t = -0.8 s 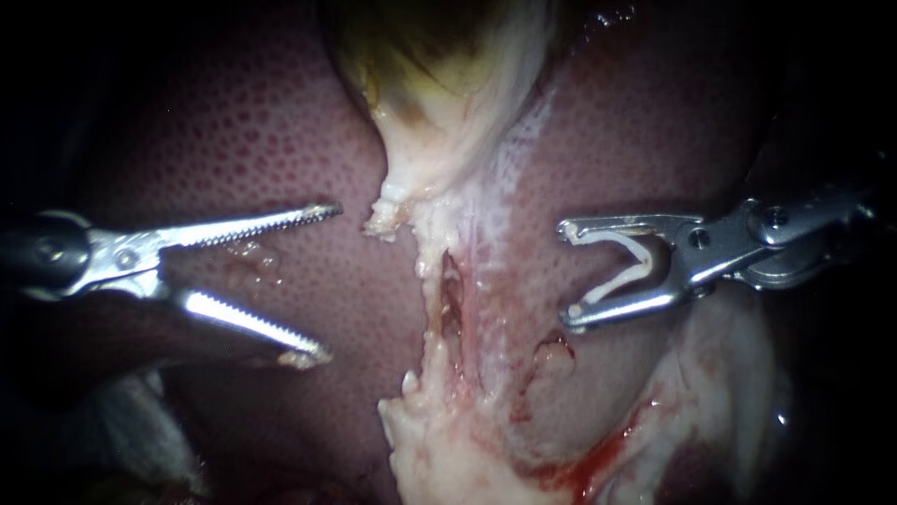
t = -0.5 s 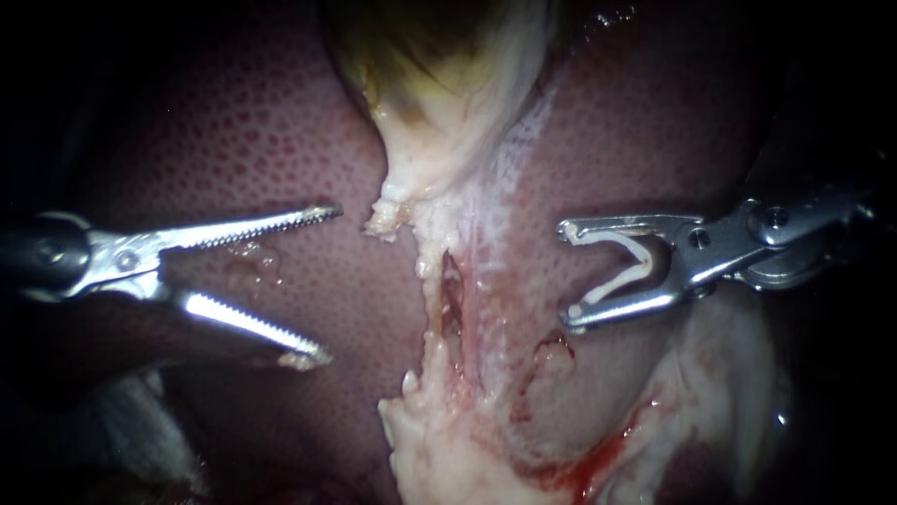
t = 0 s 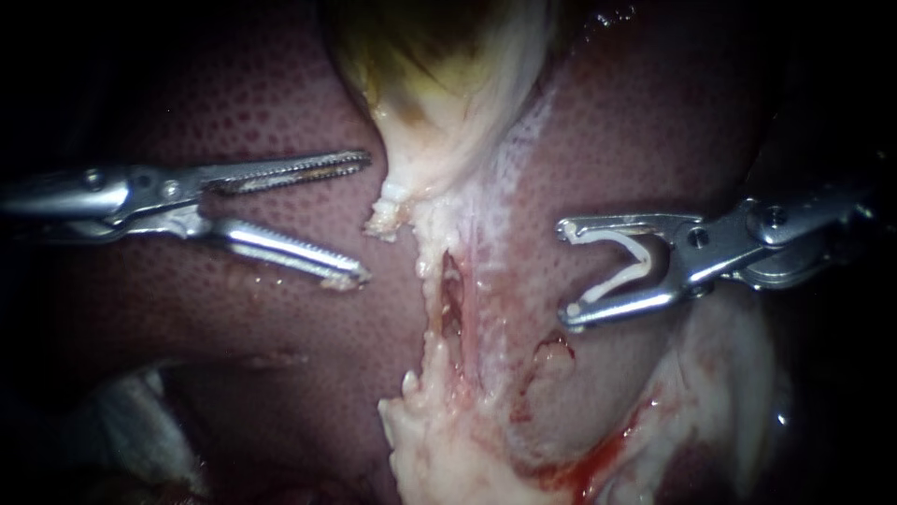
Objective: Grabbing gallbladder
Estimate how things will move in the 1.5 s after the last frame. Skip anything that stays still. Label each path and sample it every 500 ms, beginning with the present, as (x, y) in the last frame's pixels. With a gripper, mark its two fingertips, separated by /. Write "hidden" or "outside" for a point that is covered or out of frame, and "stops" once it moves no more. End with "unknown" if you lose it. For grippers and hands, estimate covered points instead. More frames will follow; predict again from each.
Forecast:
left gripper: (369, 157)/(367, 275) (396, 178)/(400, 228) (398, 188)/(404, 206) (350, 171)/(353, 189)

